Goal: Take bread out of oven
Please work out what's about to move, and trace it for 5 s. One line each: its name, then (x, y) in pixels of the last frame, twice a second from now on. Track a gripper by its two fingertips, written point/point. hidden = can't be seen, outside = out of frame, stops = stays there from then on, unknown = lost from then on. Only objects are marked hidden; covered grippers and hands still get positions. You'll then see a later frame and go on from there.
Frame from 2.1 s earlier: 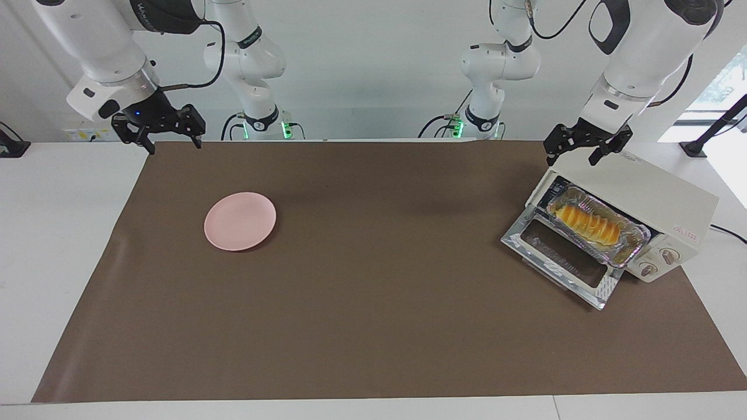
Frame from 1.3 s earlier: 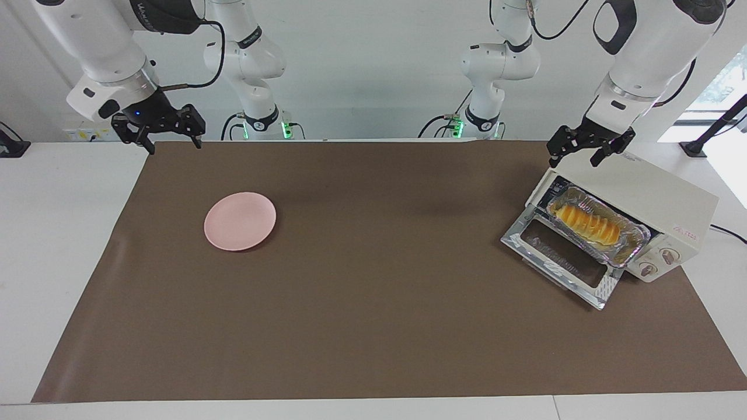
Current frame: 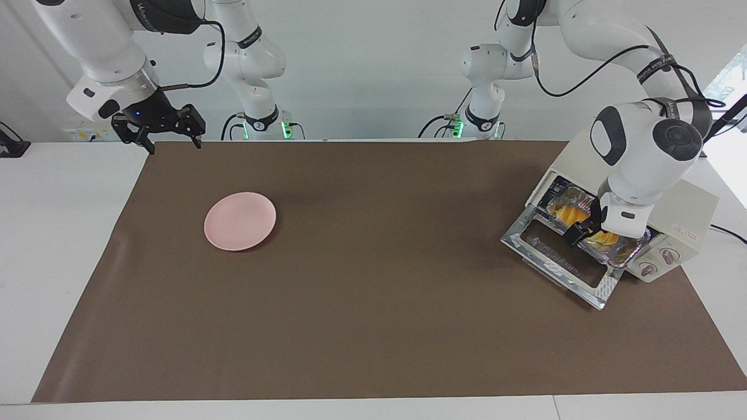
foil tray: (593, 224) (593, 224) (585, 231) (545, 245) (459, 239) (403, 238) stops
yellow ridged bread: (587, 224) (587, 224) (579, 231) (539, 246) (455, 241) (401, 240) stops
robot's left gripper: (563, 252)/(591, 237) (556, 249)/(575, 239) (567, 242)/(568, 241) (497, 245)/(498, 245) (391, 236)/(391, 236) (376, 237)/(379, 237) (381, 243)/(410, 237) (522, 214)/(557, 204) (562, 161)/(597, 156) (555, 159)/(591, 155) (554, 161)/(590, 157)
robot's right gripper: (154, 151)/(197, 145) (154, 150)/(197, 145) (152, 150)/(196, 145) (152, 150)/(196, 145) (152, 150)/(195, 145) (153, 150)/(196, 145) (161, 152)/(204, 146) (249, 171)/(289, 169) (337, 211)/(371, 214) (355, 243)/(388, 248) (355, 248)/(386, 251)

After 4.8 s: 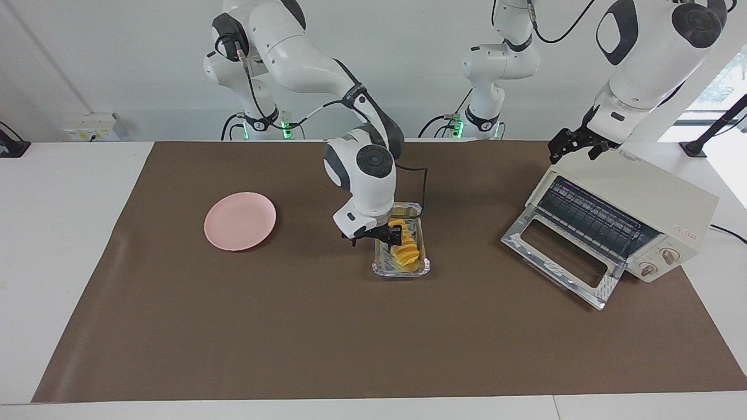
foil tray: (400, 240) (398, 240) (396, 240) (366, 251) (299, 276) (258, 294) (249, 300) (241, 303) stops
yellow ridged bread: (402, 243) (400, 243) (399, 243) (369, 253) (304, 278) (264, 295) (255, 301) stops
robot's right gripper: (355, 245)/(387, 250) (359, 250)/(380, 252) (370, 252)/(371, 252) (342, 260)/(343, 260) (247, 295)/(248, 295) (229, 312)/(229, 312) (218, 318)/(219, 318) (210, 321)/(221, 320) (204, 312)/(242, 306) (219, 313)/(257, 306) (227, 314)/(259, 309)

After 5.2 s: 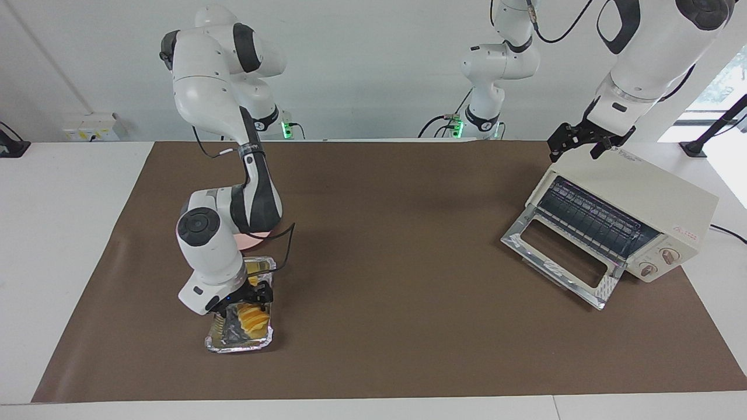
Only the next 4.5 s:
yellow ridged bread: (252, 304) (242, 300) (238, 291) (246, 235) (250, 218) stops
robot's right gripper: (231, 314)/(254, 310) (236, 309)/(240, 308) (230, 280)/(233, 280) (241, 237)/(244, 236) (247, 224)/(250, 224) (243, 223)/(254, 222) (222, 213)/(256, 211) (192, 182)/(232, 177) (159, 137)/(203, 133) (153, 140)/(197, 136)

